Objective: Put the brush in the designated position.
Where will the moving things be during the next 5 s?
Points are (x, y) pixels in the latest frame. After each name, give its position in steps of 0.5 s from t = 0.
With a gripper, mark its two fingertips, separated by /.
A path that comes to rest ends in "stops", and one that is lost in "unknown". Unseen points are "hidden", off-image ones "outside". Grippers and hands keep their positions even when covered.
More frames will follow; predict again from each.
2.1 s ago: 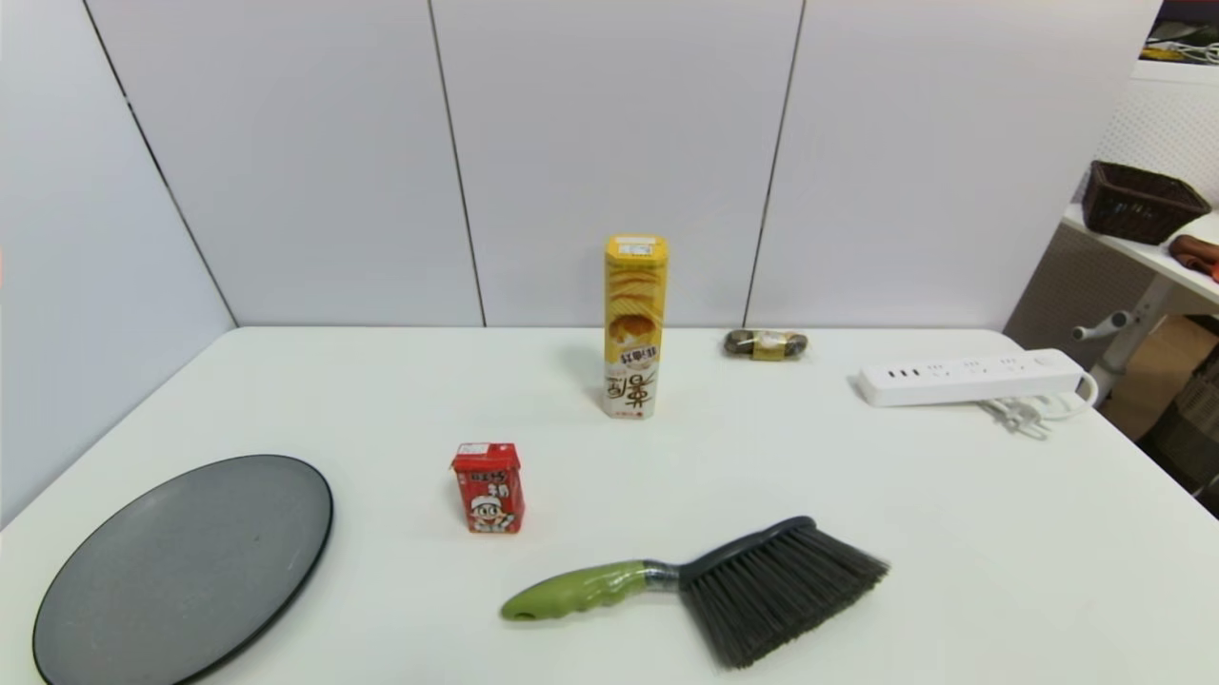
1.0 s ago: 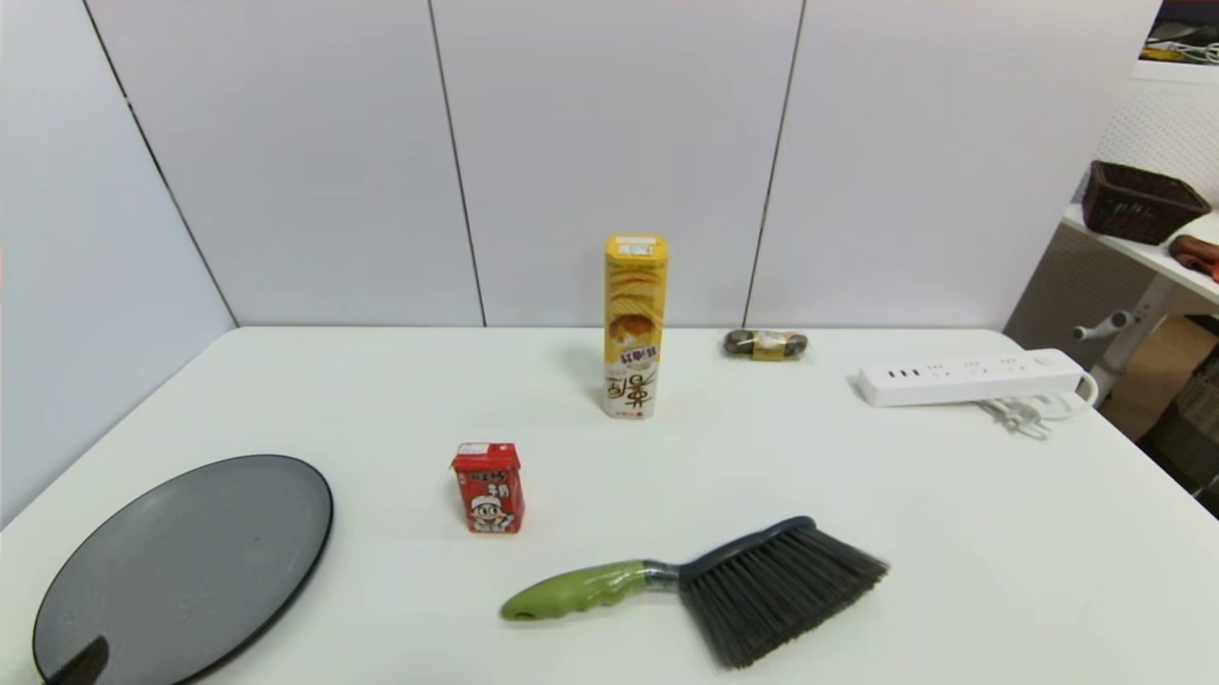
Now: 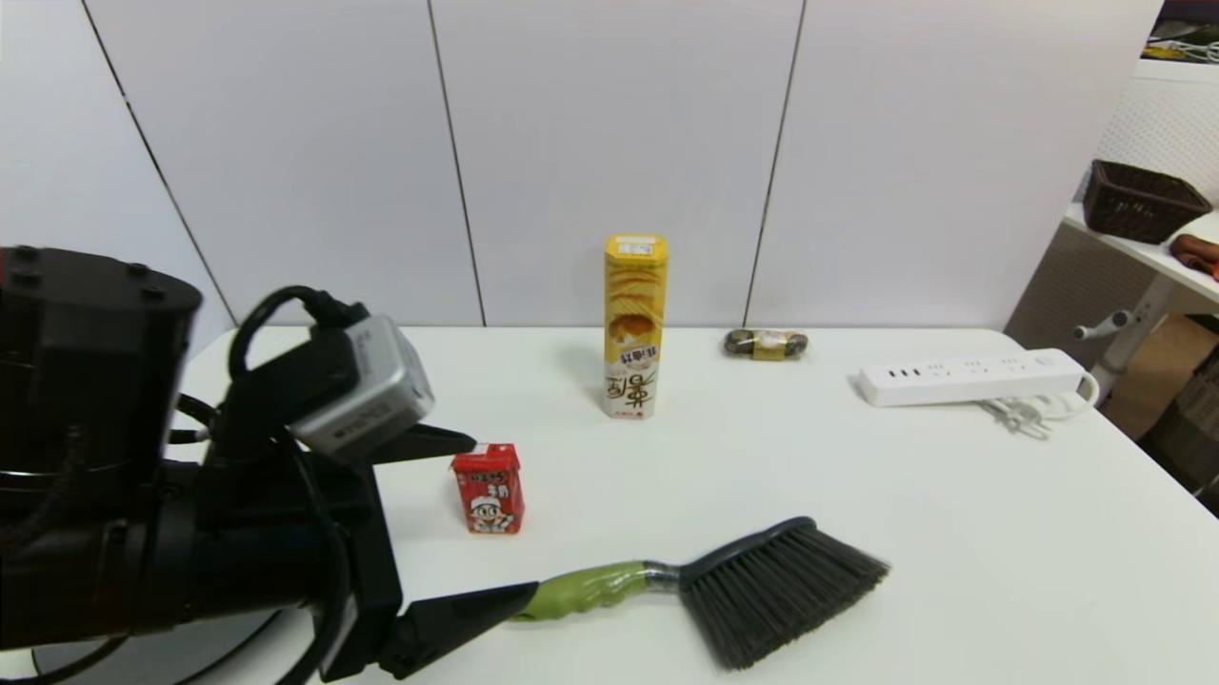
green-handled brush with dark bristles: (709, 588) (709, 588) (709, 588) (709, 588) (708, 587) (715, 549) (765, 383) (697, 211) (394, 27) (309, 164) (310, 299)
robot's left gripper: (448, 430)/(512, 558) (528, 500)/(582, 631) (606, 523)/(660, 648) (650, 518)/(706, 629) (663, 544)/(700, 619) (680, 569)/(689, 586) (722, 487)/(733, 503) (734, 219)/(751, 229) (411, 44)/(430, 48) (298, 158)/(313, 152) (302, 296)/(315, 288)

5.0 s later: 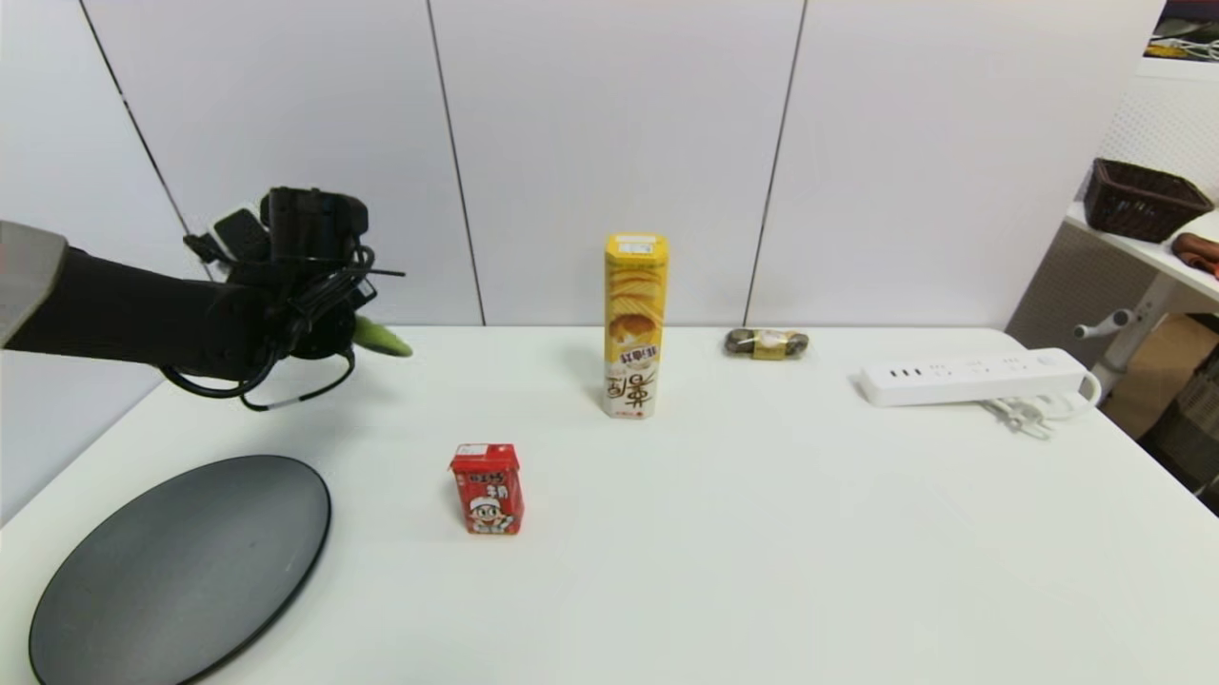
green-handled brush with dark bristles: (310, 299) (309, 376) (316, 394) stops
robot's left gripper: (302, 296)/(315, 288) (293, 386)/(306, 378) (288, 407)/(311, 391) (258, 419)/(321, 385) (255, 393)/(348, 402) (129, 288)/(242, 321) outside/(43, 562) outside outside outside outside

